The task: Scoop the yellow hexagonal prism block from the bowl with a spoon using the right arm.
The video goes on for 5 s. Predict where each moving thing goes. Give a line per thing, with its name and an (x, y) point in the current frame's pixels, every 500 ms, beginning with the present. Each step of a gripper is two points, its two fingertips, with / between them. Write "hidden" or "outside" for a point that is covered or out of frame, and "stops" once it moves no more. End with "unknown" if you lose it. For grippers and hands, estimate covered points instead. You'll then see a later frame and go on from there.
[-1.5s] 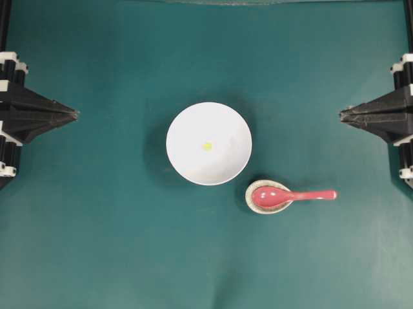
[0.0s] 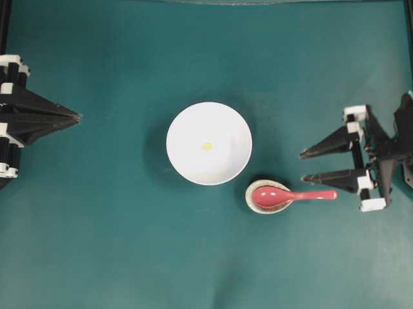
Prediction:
red ceramic spoon: (288, 196) (288, 196) (288, 196) (288, 196) (288, 196) (283, 190) (272, 172) (260, 153) (247, 138) (239, 137) (235, 142)
right gripper: (299, 156)/(301, 178) (298, 173)/(300, 194) (297, 187)/(299, 206) (298, 187)/(299, 205) (298, 189)/(299, 203) (295, 183)/(296, 194) (289, 163)/(289, 175) (279, 142)/(279, 154) (262, 128)/(261, 139) (250, 129)/(249, 138) (246, 133)/(245, 142)

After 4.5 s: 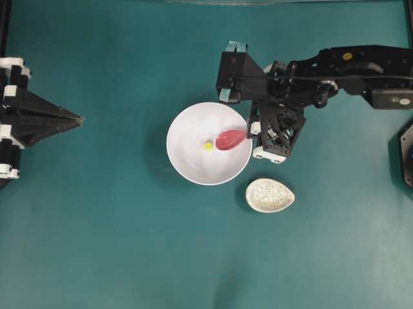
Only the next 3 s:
red ceramic spoon: (239, 137) (236, 142) (218, 140) (202, 133) (197, 114) (206, 100) (219, 88)
yellow hexagonal block: (208, 146) (208, 146) (191, 144) (180, 135) (174, 116) (185, 101) (202, 87)
right gripper: (250, 129)/(249, 138) (247, 133)/(246, 142) (230, 132)/(228, 141) (213, 126)/(211, 135) (212, 106)/(212, 116) (225, 94)/(225, 104) (242, 83)/(242, 94)

